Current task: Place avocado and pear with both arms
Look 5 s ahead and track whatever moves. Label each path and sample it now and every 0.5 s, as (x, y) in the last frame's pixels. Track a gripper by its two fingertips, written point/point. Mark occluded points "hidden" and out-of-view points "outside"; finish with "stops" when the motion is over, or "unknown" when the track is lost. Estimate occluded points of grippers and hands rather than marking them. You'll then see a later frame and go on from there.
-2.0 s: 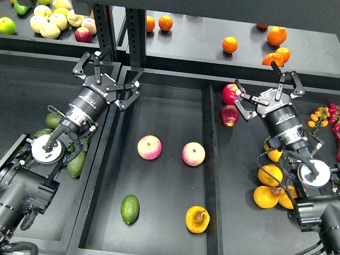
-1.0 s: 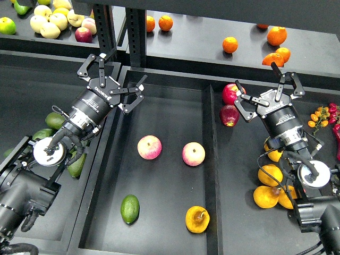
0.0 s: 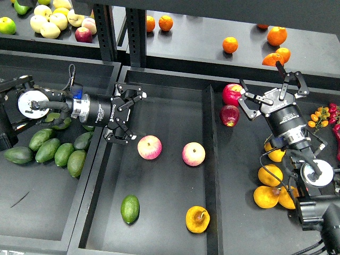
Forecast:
green avocado: (130, 209) (130, 209) (130, 209) (130, 209) (130, 209) (130, 209) (130, 209) (130, 209) (129, 210) (131, 206) (92, 168)
left gripper: (147, 95)/(144, 134) (159, 158)/(135, 179) (155, 182)/(129, 199) (148, 192)/(122, 208) (143, 196)/(116, 210) (141, 196)/(116, 211) (141, 198)/(116, 211) (139, 200)/(118, 211) (137, 202)/(119, 210) (139, 198)/(121, 206) (101, 159)/(83, 168)
right gripper: (241, 80)/(278, 62) (248, 78)/(286, 62) (249, 79)/(285, 63) (249, 79)/(286, 64) (250, 81)/(286, 66) stops

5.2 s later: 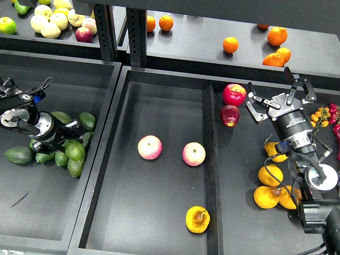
green avocado: (74, 150) (36, 160) (44, 169) (41, 169) stops
left gripper: (82, 141)/(64, 151) (45, 151)/(27, 162) (52, 160)/(33, 172) (76, 136)/(61, 155) (113, 100)/(106, 128) (153, 70)/(165, 104) (126, 45)/(152, 76) (125, 55)/(149, 86) (124, 61)/(148, 92) (125, 63)/(150, 94) (127, 66)/(151, 96)
right gripper: (250, 82)/(286, 67) (249, 82)/(285, 66) (250, 82)/(286, 66) (250, 82)/(287, 66) (250, 81)/(287, 66) (251, 81)/(288, 65) (249, 82)/(286, 66) (242, 121)/(271, 89) (238, 152)/(242, 116) (239, 169)/(228, 138) (231, 211)/(211, 185)

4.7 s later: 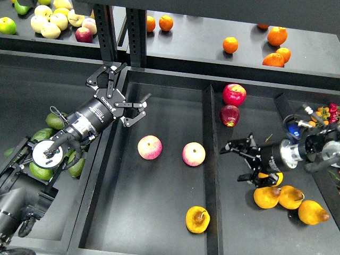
yellow pear: (198, 219) (198, 219) (198, 219) (206, 220) (208, 214) (207, 188) (238, 177) (254, 198) (260, 240) (252, 244) (245, 246)
left gripper: (126, 64)/(151, 95) (128, 66)/(152, 97) (130, 67)/(153, 98) (131, 68)/(154, 99) (132, 70)/(155, 101) (133, 73)/(156, 103) (134, 75)/(156, 106) (135, 77)/(157, 108) (135, 78)/(157, 109) stops
right gripper: (237, 180)/(220, 152) (227, 234)/(205, 209) (216, 245)/(193, 220) (214, 234)/(205, 217) (219, 221)/(210, 209) (220, 195)/(211, 183) (250, 185)/(243, 172) (264, 206)/(259, 192) (273, 248)/(265, 235) (266, 254)/(255, 232) (259, 237)/(247, 206)

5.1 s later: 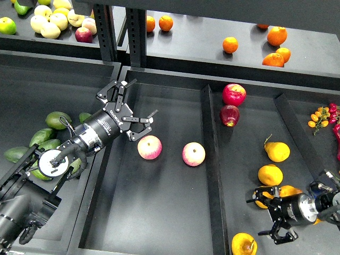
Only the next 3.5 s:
left gripper: (137, 80)/(158, 110) (136, 78)/(157, 109) (134, 75)/(157, 107) (130, 74)/(154, 104) (125, 73)/(151, 103) (121, 72)/(149, 100) stops
right gripper: (258, 234)/(246, 201) (246, 182)/(250, 152) (231, 125)/(252, 99) (220, 111)/(248, 89) (217, 120)/(246, 101) (222, 123)/(251, 105) (224, 122)/(255, 104) (234, 115)/(268, 100)

